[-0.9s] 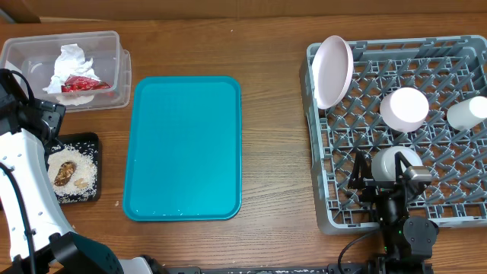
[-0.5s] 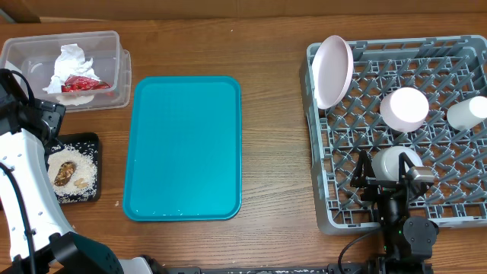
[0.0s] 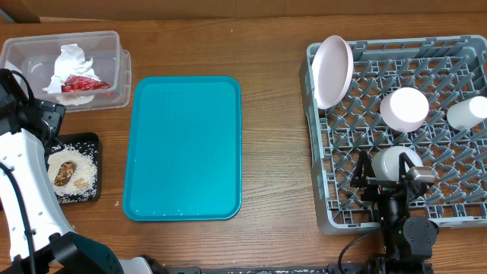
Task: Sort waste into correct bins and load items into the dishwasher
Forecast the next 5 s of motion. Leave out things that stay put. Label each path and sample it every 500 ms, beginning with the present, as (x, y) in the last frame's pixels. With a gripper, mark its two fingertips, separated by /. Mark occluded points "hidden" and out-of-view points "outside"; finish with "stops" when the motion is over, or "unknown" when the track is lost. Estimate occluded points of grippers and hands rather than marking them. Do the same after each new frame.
robot's left gripper: (39, 160)/(52, 119) (52, 173)/(66, 133) (80, 170)/(103, 136) (120, 156)/(156, 145) (125, 158)/(163, 153) (142, 160)/(180, 161) (135, 162)/(174, 160) stops

